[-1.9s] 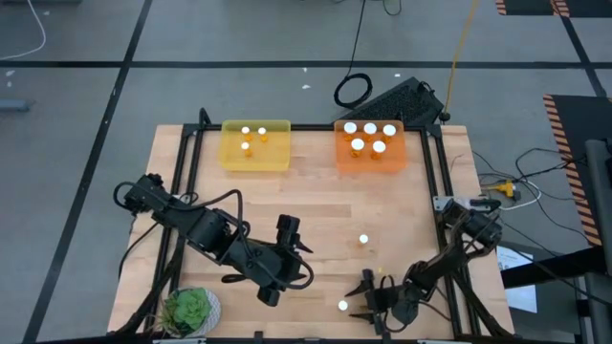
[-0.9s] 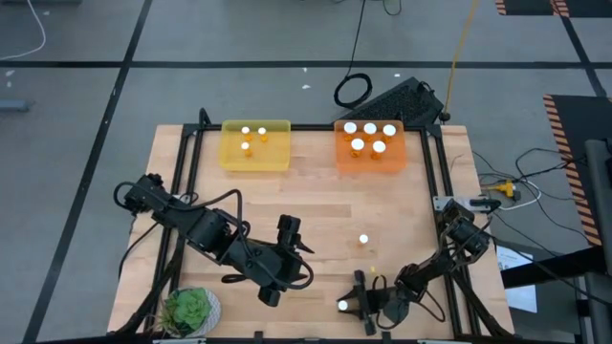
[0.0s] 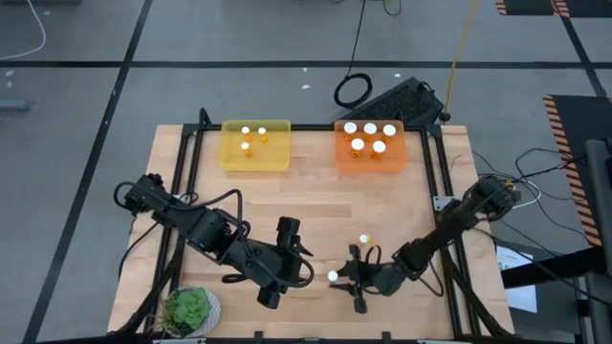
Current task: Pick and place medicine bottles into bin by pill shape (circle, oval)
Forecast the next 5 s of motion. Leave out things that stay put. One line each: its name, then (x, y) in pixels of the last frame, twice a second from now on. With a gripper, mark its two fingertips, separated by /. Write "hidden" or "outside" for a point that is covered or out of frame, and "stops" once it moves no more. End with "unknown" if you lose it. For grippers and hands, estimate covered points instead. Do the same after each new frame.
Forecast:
small white-capped amber bottle: (333, 278) hidden hidden hidden (314, 252) (313, 252) (313, 252) hidden hidden hidden hidden
robot's left gripper: (312, 255)/(307, 278) (316, 249)/(312, 272) (315, 245)/(313, 266) (313, 238)/(312, 259) (310, 232)/(309, 251) (314, 236)/(313, 255) (314, 240)/(313, 253) (314, 241)/(314, 250) (314, 242)/(313, 251) (305, 238)/(305, 247) (278, 199)/(278, 209)
robot's right gripper: (329, 286)/(328, 279) (323, 272)/(323, 265) (309, 260)/(309, 253) (310, 257)/(310, 249) (310, 257)/(310, 249) (311, 256)/(311, 248) (311, 255)/(311, 248) (311, 255)/(311, 248) (310, 256)/(311, 245) (315, 256)/(316, 232) (342, 243)/(341, 218)

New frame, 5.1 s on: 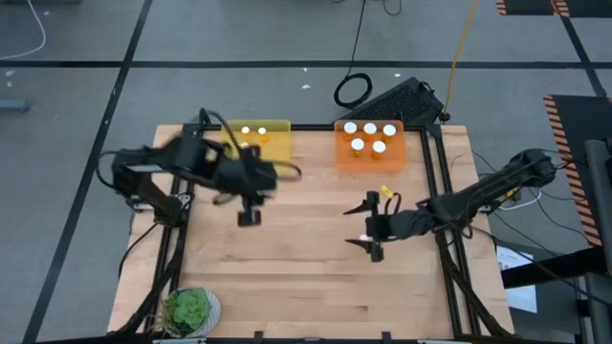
small white-capped amber bottle: hidden (243, 130) hidden hidden hidden (262, 135) hidden hidden hidden hidden (261, 148)
robot's left gripper: (271, 187)/(272, 196) (244, 131)/(247, 140) (240, 111)/(244, 119) (257, 122)/(260, 128) (260, 133)/(265, 138) (257, 137)/(263, 140) (259, 144)/(265, 147) (258, 145)/(266, 148) (256, 140)/(266, 144) (246, 136)/(256, 140) (231, 120)/(241, 126)
robot's right gripper: (345, 240)/(344, 215) (346, 223)/(346, 199) stops

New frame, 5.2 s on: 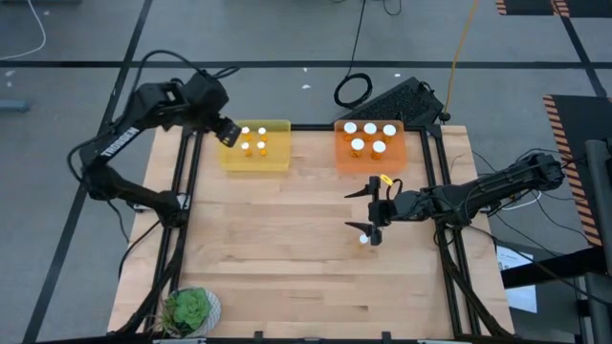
robot's left gripper: (222, 121)/(233, 128) (227, 131)/(235, 141) (232, 142)/(239, 154) (240, 148)/(245, 161) (247, 161)/(248, 176) (252, 171)/(251, 186) (260, 177)/(259, 192) (262, 176)/(260, 191) stops
robot's right gripper: (345, 221)/(345, 197) (345, 221)/(345, 197) (359, 229)/(358, 206) (390, 243)/(386, 223) (395, 248)/(393, 229) (389, 250)/(388, 232) (381, 249)/(380, 231) (378, 248)/(377, 231) (375, 249)/(374, 232) (366, 252)/(366, 234) (360, 252)/(360, 236)

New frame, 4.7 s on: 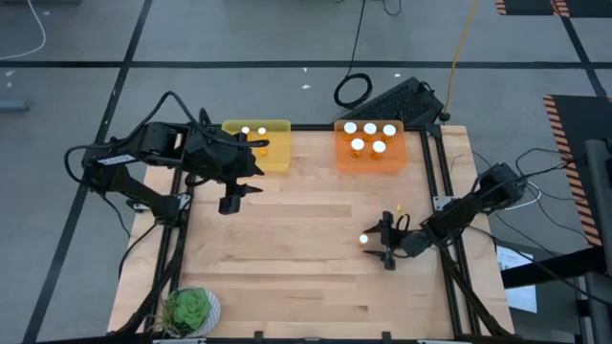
small white-capped amber bottle: (362, 241) (362, 241) (362, 242) (359, 243) (344, 239) (327, 224) (317, 212) stops
robot's left gripper: (264, 174)/(262, 190) (266, 173)/(264, 189) (266, 174)/(264, 189) (268, 174)/(266, 189) (275, 179)/(275, 194) (281, 179)/(280, 194) (284, 182)/(283, 197) (301, 192)/(300, 206) (314, 194)/(314, 208) (315, 200)/(315, 213) (316, 196)/(316, 213)
robot's right gripper: (363, 251)/(363, 233) (359, 252)/(359, 237) (356, 249)/(356, 239) (354, 247)/(354, 241) (338, 247)/(338, 241) (323, 228)/(323, 222) (311, 216)/(312, 209) stops

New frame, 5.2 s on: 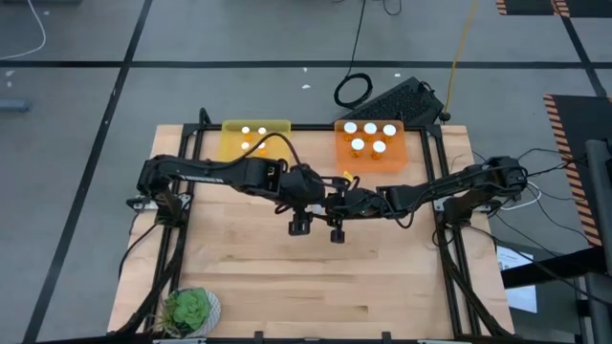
small white-capped amber bottle: (317, 211) (317, 211) (317, 211) (317, 211) (317, 211) (317, 211) hidden (288, 176) (281, 153) (273, 130) hidden
robot's left gripper: (316, 196)/(316, 214) (318, 199)/(318, 215) (318, 202)/(318, 214) (319, 202)/(319, 214) (319, 204)/(319, 212) (318, 206)/(318, 214) (309, 201)/(309, 209) (285, 169)/(286, 178) (262, 145)/(263, 154) (271, 123)/(274, 131) (272, 115)/(277, 121)
robot's right gripper: (312, 214)/(312, 207) (312, 214)/(312, 207) (312, 214)/(312, 207) (311, 214)/(311, 207) (311, 214)/(311, 207) (311, 215)/(311, 206) (323, 220)/(324, 198) (337, 220)/(338, 196) (337, 218)/(338, 196) (338, 212)/(339, 197) (339, 207)/(339, 202)

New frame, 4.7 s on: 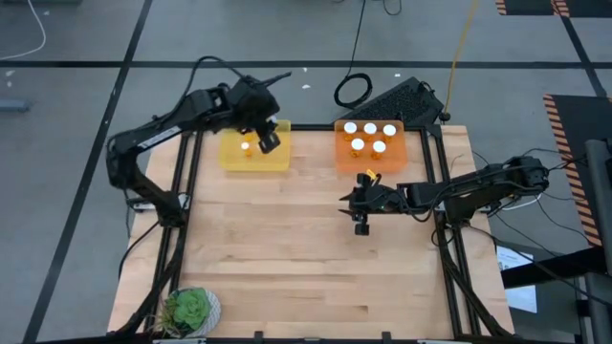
small white-capped amber bottle: (273, 122) hidden hidden hidden hidden hidden hidden (282, 140) stops
robot's left gripper: (273, 118)/(276, 125) (275, 117)/(280, 122) (280, 124)/(285, 128) (281, 135)/(287, 138) (277, 136)/(283, 139) (274, 134)/(284, 139) (274, 127)/(284, 132) (273, 125)/(283, 133) (253, 147)/(260, 159) (250, 169)/(252, 184) (258, 175)/(259, 191)
robot's right gripper: (339, 209)/(339, 200) (339, 206)/(339, 203) (340, 204)/(340, 204) (342, 205)/(342, 205) (342, 205)/(342, 205) (342, 205)/(342, 205) (342, 205)/(342, 205) (342, 207)/(342, 207) (342, 206)/(342, 206) (347, 199)/(347, 199) (364, 190)/(364, 189)

